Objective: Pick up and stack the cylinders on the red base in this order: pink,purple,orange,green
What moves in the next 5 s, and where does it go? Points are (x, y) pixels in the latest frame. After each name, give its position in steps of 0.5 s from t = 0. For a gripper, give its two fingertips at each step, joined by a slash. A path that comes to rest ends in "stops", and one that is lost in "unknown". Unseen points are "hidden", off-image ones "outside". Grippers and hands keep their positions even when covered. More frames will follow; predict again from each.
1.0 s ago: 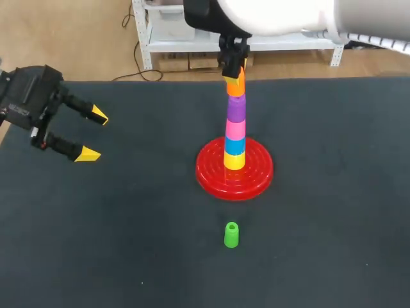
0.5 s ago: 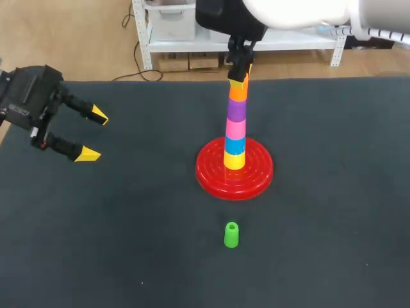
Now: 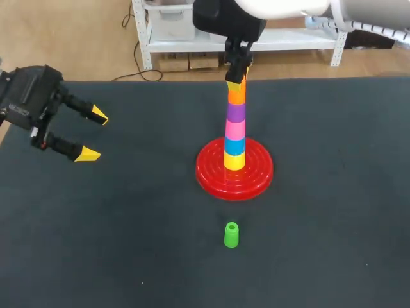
robot's right gripper: (236, 89)/(241, 80) (232, 84)/(238, 72) (223, 91)/(241, 57) (218, 134)/(237, 92) (218, 185)/(234, 145) (217, 215)/(230, 178) (221, 235)/(237, 202) (222, 242)/(238, 210) (225, 247)/(240, 214) stops

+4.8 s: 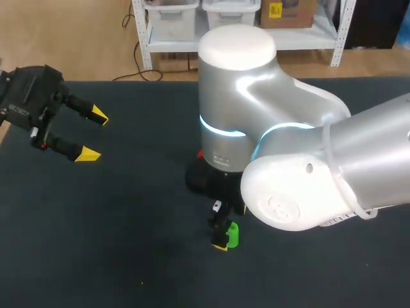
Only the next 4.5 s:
green cylinder: (231, 235) (231, 235) (233, 232) (230, 211) (232, 146) (239, 90) (239, 64) stops
robot's right gripper: (223, 246)/(239, 213) (224, 247)/(240, 218) (232, 237)/(237, 228) (229, 217)/(234, 207) (232, 156)/(237, 144) (235, 89)/(240, 76) (240, 67)/(245, 56) (235, 68)/(240, 58) (236, 72)/(241, 63) (235, 69)/(239, 59)

